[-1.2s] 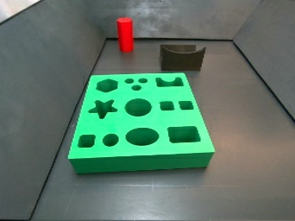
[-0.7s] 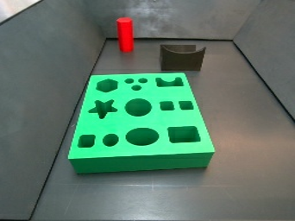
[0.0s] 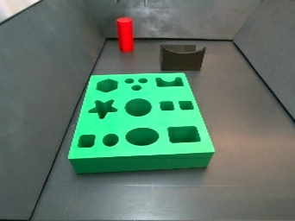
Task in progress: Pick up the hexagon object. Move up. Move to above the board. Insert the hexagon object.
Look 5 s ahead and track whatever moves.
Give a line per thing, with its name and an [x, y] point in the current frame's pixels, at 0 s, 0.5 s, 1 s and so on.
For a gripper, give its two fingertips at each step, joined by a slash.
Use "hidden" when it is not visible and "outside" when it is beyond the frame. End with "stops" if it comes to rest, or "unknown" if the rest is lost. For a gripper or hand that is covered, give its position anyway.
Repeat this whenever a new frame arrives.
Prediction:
red hexagonal prism: [125, 35] [125, 35] [125, 35] [126, 35] [127, 35] [127, 31] [129, 22] [132, 13] hidden hidden hidden
gripper: [146, 6]/[120, 3] [142, 16]/[119, 13] [140, 29]/[118, 25] [133, 31]/[124, 29] [133, 31]/[123, 29] [132, 30]/[123, 28] [133, 16]/[123, 14] outside outside outside outside

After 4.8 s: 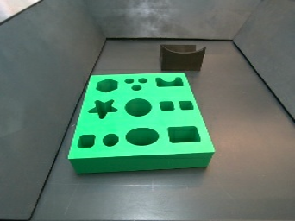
red hexagonal prism: hidden hidden [139, 1] [133, 3] [130, 6] [125, 10] [125, 15] [120, 25] [111, 41] [108, 53] [106, 59]
gripper: outside outside outside outside outside outside outside [132, 16]/[111, 14] [123, 34]/[104, 33] [119, 46]/[101, 46] [116, 51]/[98, 51]

